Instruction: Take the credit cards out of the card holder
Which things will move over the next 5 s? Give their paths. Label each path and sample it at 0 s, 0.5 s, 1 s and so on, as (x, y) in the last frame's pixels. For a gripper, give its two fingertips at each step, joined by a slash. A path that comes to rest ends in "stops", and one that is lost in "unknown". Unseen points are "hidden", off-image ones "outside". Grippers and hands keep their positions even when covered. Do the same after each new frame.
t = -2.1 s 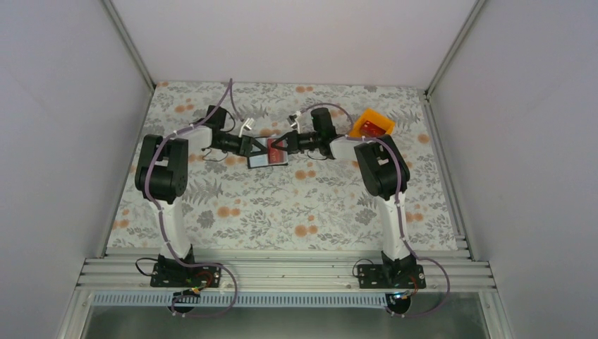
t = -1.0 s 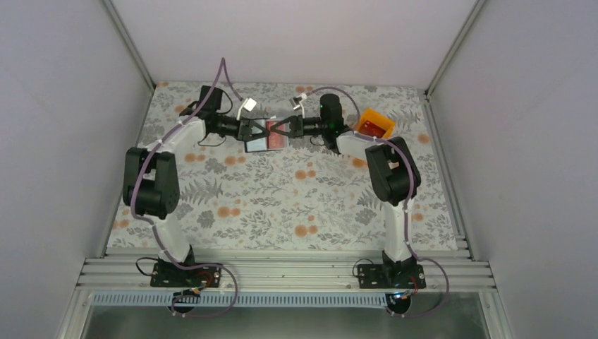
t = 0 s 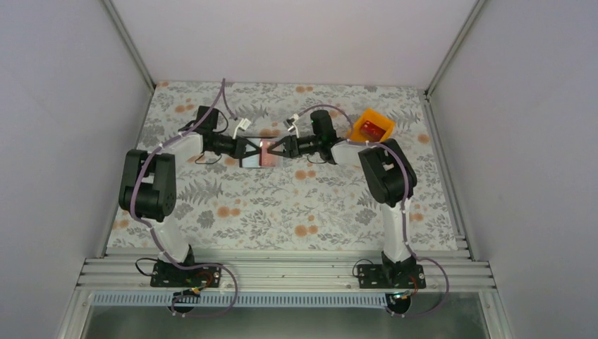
black card holder: (260, 153) (262, 160) (264, 164) stops
red credit card: (268, 154) (259, 159) (254, 163) (254, 163) (254, 163) (253, 154) (251, 155) (249, 159) (250, 147) (242, 115) (238, 104)
robot's left gripper: (260, 150)/(261, 150) (250, 159)/(250, 159) (247, 163)/(248, 163) (247, 162)/(247, 162) (247, 162)/(247, 162) (240, 153)/(245, 158) (235, 133)/(239, 150) (244, 148)/(244, 149) (244, 149)/(244, 150) (233, 114)/(233, 114) (235, 104)/(235, 104)
robot's right gripper: (268, 151)/(270, 152) (272, 163)/(273, 164) (275, 151)/(284, 153) (269, 141)/(277, 138) (258, 158)/(261, 156) (256, 156)/(256, 156) (249, 144)/(249, 143) (250, 155)/(250, 155) (251, 149)/(251, 148) (251, 119)/(260, 105) (235, 124)/(241, 107)

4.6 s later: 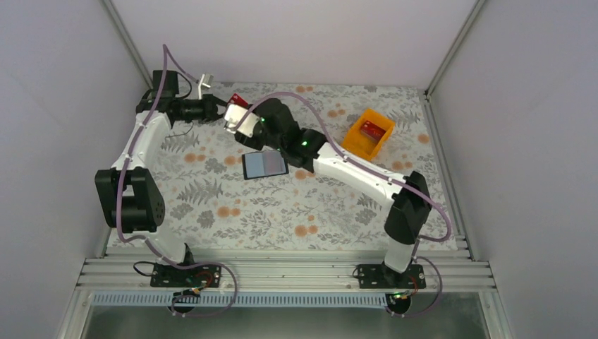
red credit card: (239, 104) (238, 104) (236, 105) hidden hidden hidden hidden hidden hidden hidden (371, 130)
robot's left gripper: (235, 109)/(235, 108) (235, 104)/(235, 104) (233, 106)/(235, 104) (223, 108)/(234, 102) (221, 119)/(235, 117) (221, 121)/(235, 120) (221, 119)/(235, 118) (221, 121)/(235, 119) (220, 121)/(235, 121) (220, 150)/(235, 155) (229, 169)/(241, 172)
robot's right gripper: (234, 127)/(242, 109) (238, 119)/(243, 107) (243, 110)/(243, 109) (296, 105)/(296, 104) (369, 122)/(370, 121) (375, 128)/(375, 127) (375, 127)/(376, 125) (372, 130)/(381, 113) (367, 120)/(383, 99) (293, 95)/(308, 89) (273, 162)/(282, 160)

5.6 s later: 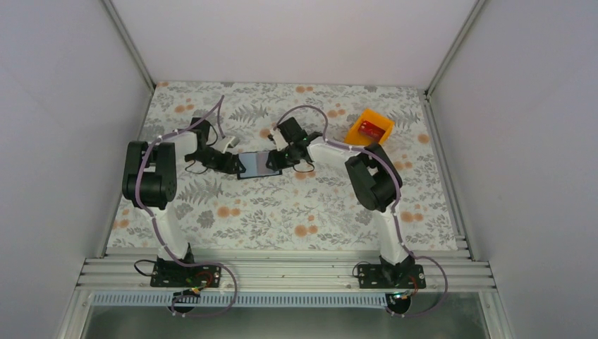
black card holder: (260, 164) (260, 165) (259, 165) (251, 163) (248, 150) (247, 134) (249, 120) (258, 115) (292, 129) (281, 154) (281, 154)
robot's left gripper: (237, 169)/(245, 171) (236, 169)/(245, 170) (236, 168)/(245, 170) (239, 165)/(247, 166) (243, 164)/(244, 164) (241, 127)/(242, 128) (247, 125)/(248, 126) (242, 120)/(251, 134) (241, 130)/(254, 140) (248, 160)/(259, 161) (248, 160)/(257, 160)
robot's right gripper: (266, 166)/(272, 165) (251, 163)/(257, 161) (266, 162)/(274, 161) (254, 165)/(259, 165) (249, 159)/(254, 158) (281, 123)/(289, 118) (260, 130)/(262, 128) (265, 120)/(266, 120) (302, 134)/(303, 134) (278, 156)/(283, 154) (264, 154)/(275, 152)

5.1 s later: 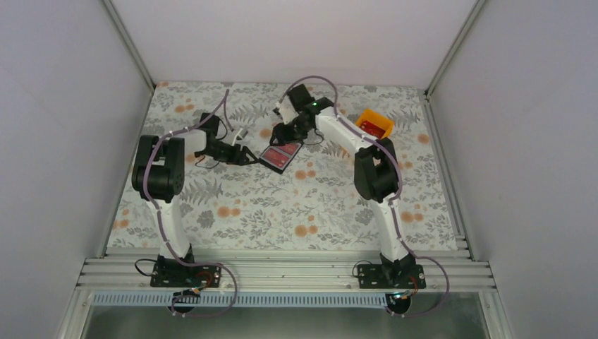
black card holder: (280, 154) (280, 155) (278, 159) (276, 163) (276, 163) (274, 161) (275, 160) (276, 160) (272, 154) (270, 148) (269, 145)
red VIP credit card: (276, 158) (274, 160) (270, 162) (267, 165) (266, 164) (266, 162) (265, 161) (265, 162) (267, 157) (268, 153) (268, 149)
robot's left gripper: (249, 161)/(258, 161) (256, 164)/(263, 164) (257, 164)/(263, 163) (258, 163)/(262, 163) (262, 164)/(263, 163) (260, 160)/(261, 160) (260, 160)/(261, 161) (262, 160)/(262, 161) (261, 154)/(263, 162) (255, 148)/(257, 161) (261, 157)/(261, 158)
robot's right gripper: (271, 145)/(281, 143) (274, 154)/(281, 154) (268, 160)/(273, 161) (266, 163)/(269, 164) (268, 163)/(272, 163) (272, 161)/(272, 161) (271, 161)/(271, 161) (265, 157)/(266, 157) (265, 157)/(265, 157) (270, 149)/(270, 149) (270, 147)/(270, 144)

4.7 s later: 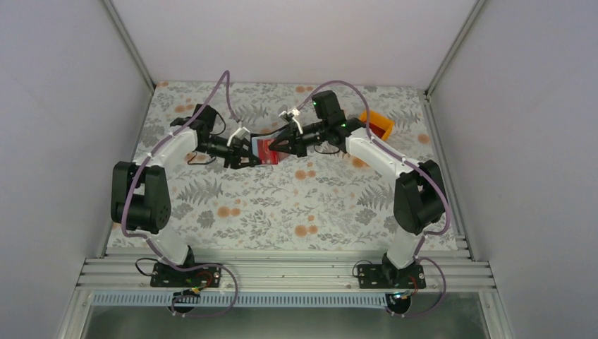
black card holder: (270, 147) (269, 144) (269, 141) (268, 140) (264, 145) (261, 150) (253, 158) stops
red VIP credit card: (267, 152) (269, 148) (269, 145) (274, 141) (298, 130) (322, 118) (345, 105) (324, 103) (279, 85) (265, 86) (263, 91)
robot's left gripper: (260, 154)/(261, 161) (259, 155)/(259, 156) (259, 155)/(259, 156) (259, 151)/(259, 154) (256, 150)/(256, 151) (257, 157)/(257, 157) (239, 168)/(241, 168) (211, 144)/(224, 148) (254, 82)/(260, 100) (264, 96)/(264, 105) (263, 99)/(261, 107)
robot's right gripper: (269, 148)/(269, 148) (273, 150)/(273, 147) (273, 148)/(273, 147) (280, 144)/(280, 143) (288, 140)/(289, 140) (317, 123)/(317, 123) (348, 110)/(349, 110) (327, 110)/(328, 110) (285, 91)/(285, 91) (271, 94)/(272, 93) (270, 99)/(271, 99)

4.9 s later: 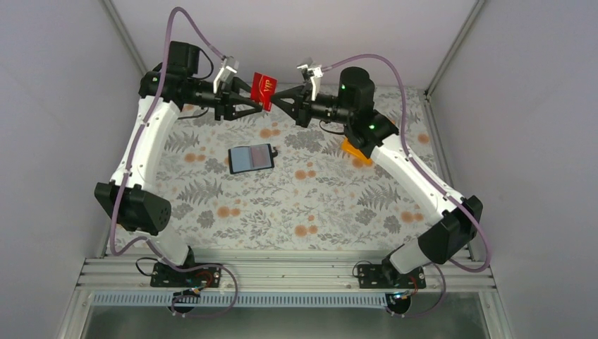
red VIP credit card: (263, 91) (262, 95) (262, 89) (264, 92) (266, 96) (288, 81) hidden hidden hidden hidden hidden
robot's left gripper: (263, 98)/(261, 108) (261, 103)/(261, 103) (262, 97)/(262, 97) (264, 101)/(264, 101) (267, 105)/(266, 105) (251, 80)/(266, 92) (211, 97)/(234, 106) (212, 104)/(235, 112) (215, 106)/(237, 113) stops
robot's right gripper: (270, 98)/(271, 98) (270, 105)/(278, 93) (296, 100)/(304, 80) (279, 96)/(274, 91) (271, 95)/(270, 95) (291, 82)/(292, 81) (357, 123)/(357, 122) (368, 129)/(368, 128) (375, 130)/(375, 130) (373, 136)/(381, 126) (367, 134)/(385, 114)

